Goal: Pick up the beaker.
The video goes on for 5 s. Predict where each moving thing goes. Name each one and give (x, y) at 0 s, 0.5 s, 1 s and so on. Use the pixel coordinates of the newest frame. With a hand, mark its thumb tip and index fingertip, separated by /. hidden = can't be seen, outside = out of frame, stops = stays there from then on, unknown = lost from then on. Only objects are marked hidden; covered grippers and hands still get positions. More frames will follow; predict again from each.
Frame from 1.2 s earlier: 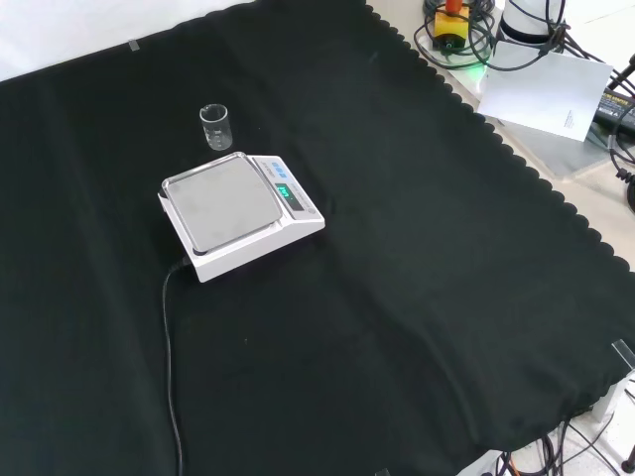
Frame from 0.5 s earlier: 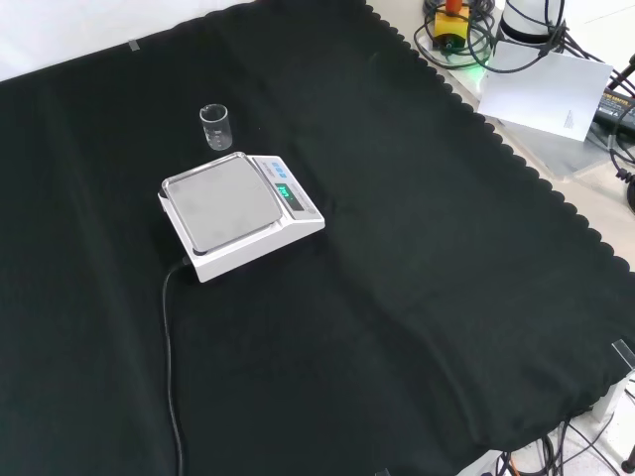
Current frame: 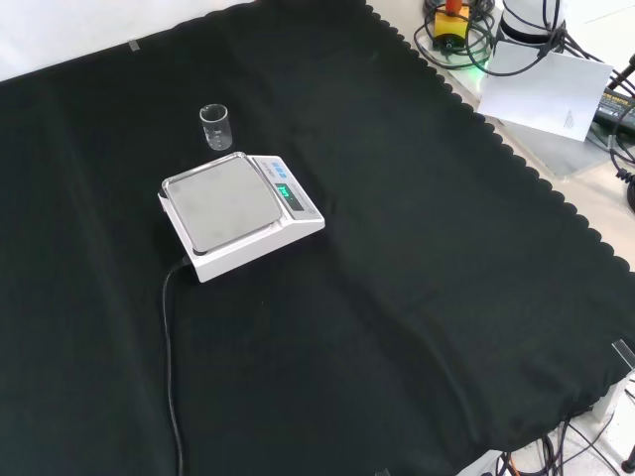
white and black robot hand: outside outside (262, 33)/(208, 28) (252, 44)/(199, 40) (235, 66)/(186, 66) (227, 84)/(184, 85) (230, 97)/(180, 98) (235, 108)/(174, 110) (241, 120)/(170, 123) (240, 127)/(177, 131) (238, 119)/(183, 123)

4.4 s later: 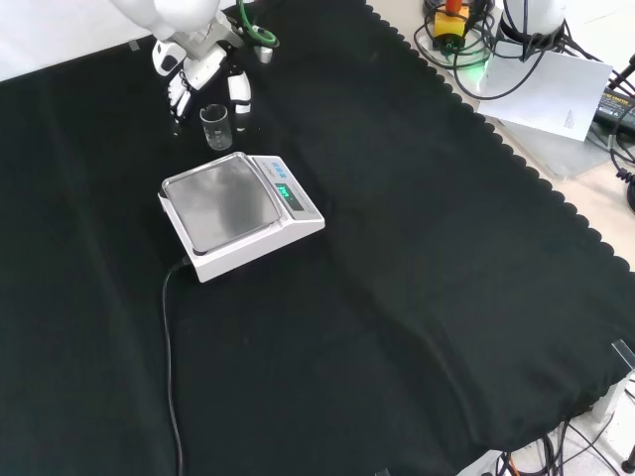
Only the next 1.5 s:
clear glass beaker: (216, 127) (216, 119) (215, 111) (214, 103)
white and black robot hand: (240, 129)/(176, 133) (238, 121)/(182, 124) (237, 113)/(188, 116) (235, 105)/(195, 107)

